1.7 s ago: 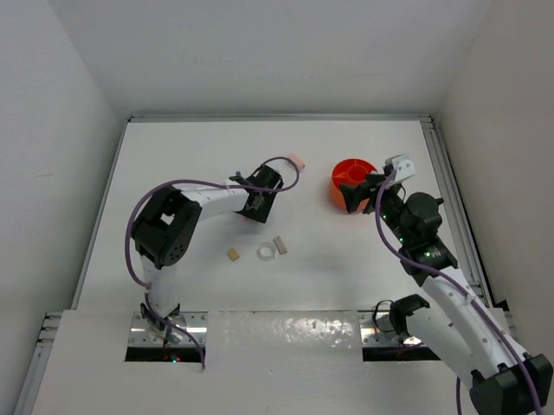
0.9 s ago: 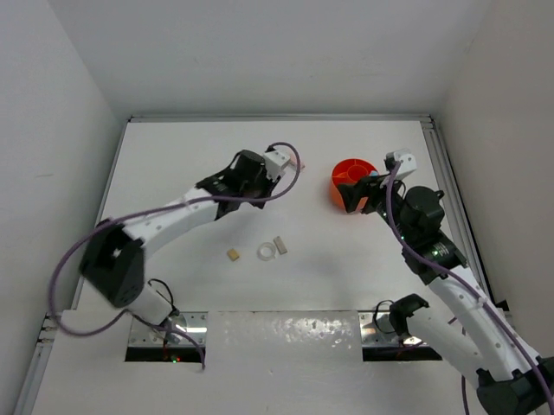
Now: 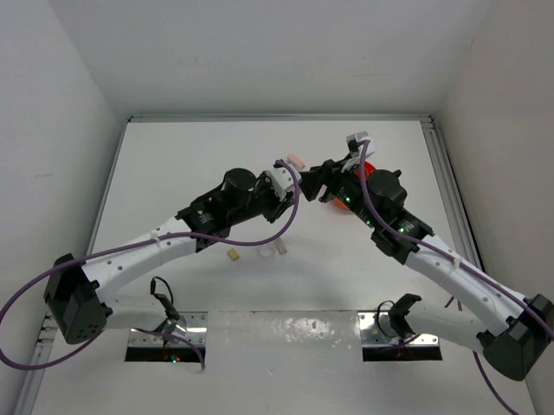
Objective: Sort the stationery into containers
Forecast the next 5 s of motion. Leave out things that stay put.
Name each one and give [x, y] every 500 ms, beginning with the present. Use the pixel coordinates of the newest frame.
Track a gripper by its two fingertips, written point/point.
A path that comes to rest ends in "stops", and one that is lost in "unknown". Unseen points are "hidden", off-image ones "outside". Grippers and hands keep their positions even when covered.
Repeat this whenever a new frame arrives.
pink highlighter: [299, 180] [299, 180] [300, 178] [332, 177] [359, 180] [369, 184] [369, 186] hidden hidden [374, 189] [374, 189]
robot's left gripper: [291, 194]/[295, 200] [291, 190]/[296, 196] [291, 189]/[296, 195] [282, 175]/[304, 204] [258, 181]/[284, 204] [249, 178]/[277, 199] [245, 176]/[274, 196] [243, 176]/[273, 195] [226, 174]/[249, 184] [171, 202]/[185, 200] [159, 205]/[173, 201]
robot's right gripper: [295, 173]/[310, 167] [302, 166]/[319, 163] [296, 176]/[303, 174] [315, 171]/[320, 171] [371, 173]/[376, 173] [368, 168]/[373, 167] [365, 183]/[369, 182] [357, 185]/[374, 181] [352, 157]/[354, 156] [237, 187]/[257, 172] [234, 190]/[252, 181]

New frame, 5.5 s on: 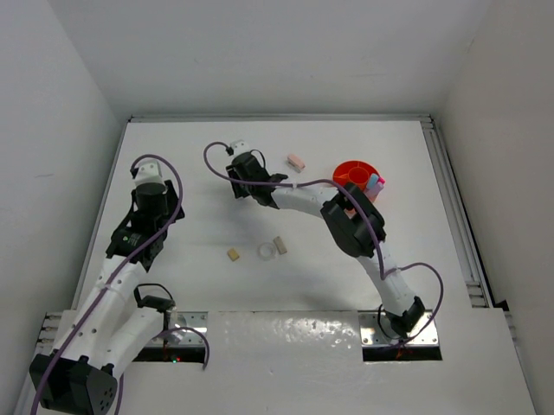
robot's left gripper: [160, 205]/[174, 201] [173, 209]/[187, 207] [180, 213]/[193, 211] [178, 214]/[192, 212] [178, 213]/[192, 211] [184, 213]/[192, 212] [188, 208]/[199, 209] [187, 208]/[198, 208] stops
robot's right gripper: [235, 186]/[243, 183] [301, 132]/[312, 129] [359, 170]/[369, 170] [357, 166]/[367, 166] [348, 163]/[373, 161] [312, 144]/[324, 139] [286, 241]/[290, 238] [281, 252]/[288, 247] [274, 240]/[279, 237] [278, 224]/[282, 221] [342, 165]/[347, 164]

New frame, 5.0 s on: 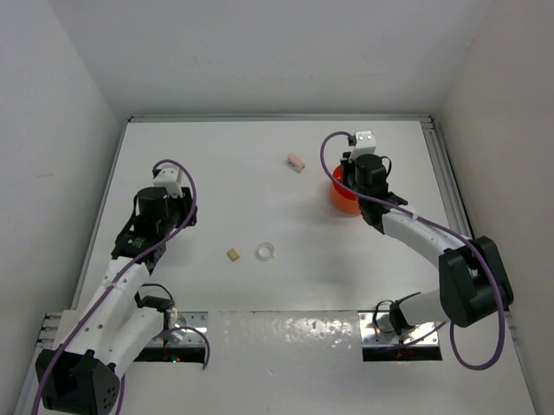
yellow eraser: [233, 254] [233, 254] [233, 254] [233, 254] [233, 254] [233, 254] [233, 254] hidden hidden hidden [251, 195]
robot's left gripper: [184, 206]/[196, 206] [182, 206]/[194, 206] [181, 206]/[193, 206] [181, 205]/[193, 206] [180, 206]/[192, 206] [177, 206]/[195, 207] [215, 208]/[231, 221] [226, 243]/[236, 263] [231, 249]/[240, 264] [234, 251]/[239, 258] [248, 191]/[253, 201]
robot's right gripper: [343, 166]/[347, 166] [344, 166]/[348, 165] [340, 169]/[345, 168] [342, 169]/[347, 168] [345, 179]/[349, 178] [342, 179]/[355, 176] [331, 176]/[350, 171] [312, 193]/[335, 184] [317, 196]/[340, 187] [321, 197]/[345, 188] [312, 176]/[322, 171]

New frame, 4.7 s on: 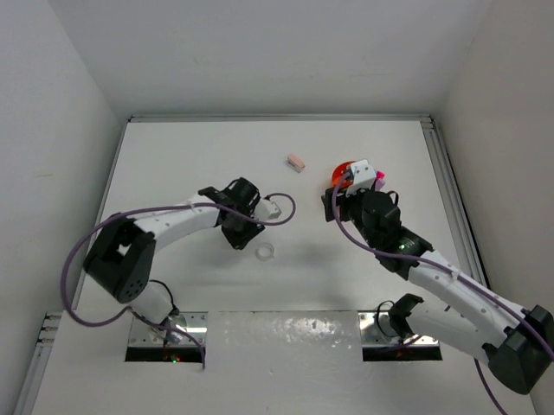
robot's left gripper: [239, 241]/[243, 248] [256, 191]/[261, 202] [261, 192]/[266, 203] [263, 195]/[267, 206] [262, 195]/[266, 206] [240, 186]/[264, 214] [225, 194]/[252, 217] [224, 192]/[251, 216] [223, 192]/[250, 216] [206, 190]/[216, 192] [192, 191]/[205, 192]
robot's right gripper: [323, 195]/[348, 186] [295, 184]/[306, 177] [263, 204]/[274, 195] [258, 196]/[269, 188] [259, 195]/[260, 194] [337, 177]/[338, 175] [344, 181]/[346, 179] [345, 189]/[349, 184] [341, 186]/[349, 178] [270, 240]/[281, 228] [270, 247]/[277, 242]

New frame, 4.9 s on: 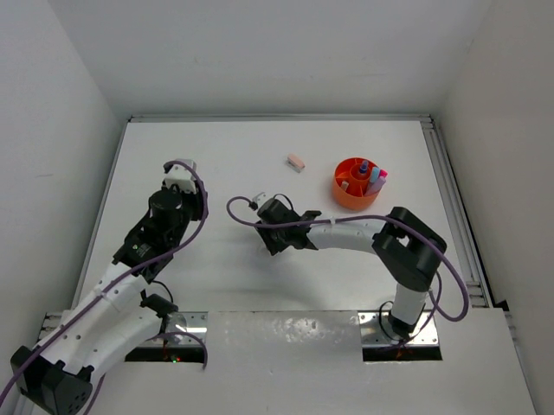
clear tape roll: [265, 252] [267, 252] [259, 214] [251, 213] [251, 216] [248, 224] [249, 235] [249, 234] [283, 199] hidden hidden
robot's left gripper: [192, 190]/[205, 191] [192, 192]/[208, 193] [236, 213]/[254, 228] [253, 217]/[258, 221] [251, 218]/[254, 222] [249, 227]/[251, 233] [254, 237]/[254, 244] [254, 237]/[254, 244] [240, 203]/[255, 234] [206, 196]/[236, 209] [198, 200]/[229, 210]
robot's right gripper: [269, 246]/[277, 241] [272, 246]/[273, 246] [266, 205]/[267, 204] [259, 207]/[260, 206] [259, 216]/[269, 206] [268, 223]/[279, 193] [263, 248]/[264, 218] [256, 240]/[256, 234] [275, 210]/[278, 205] [344, 146]/[349, 147] [343, 152]/[348, 154]

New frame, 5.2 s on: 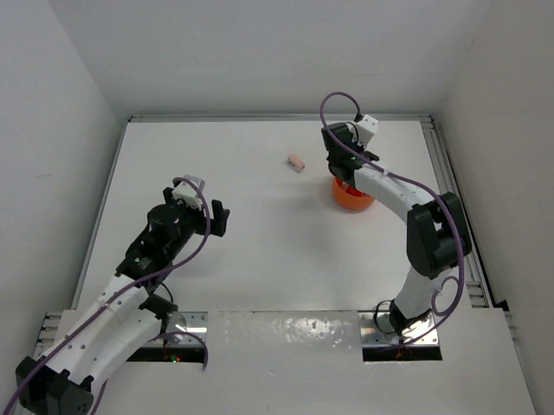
robot's left gripper: [196, 200]/[228, 209] [196, 201]/[228, 210] [195, 201]/[227, 209] [197, 200]/[229, 209] [206, 198]/[234, 206] [228, 179]/[252, 182] [249, 172]/[275, 170] [281, 156]/[305, 152] [288, 162]/[311, 159] [295, 158]/[300, 157] [300, 159]/[305, 162]
robot's right gripper: [341, 154]/[346, 156] [345, 161]/[349, 164] [342, 168]/[350, 173] [333, 167]/[345, 173] [322, 175]/[336, 177] [327, 170]/[351, 168] [324, 158]/[346, 155] [334, 160]/[355, 160] [341, 167]/[362, 169] [349, 170]/[369, 172] [348, 169]/[369, 164]

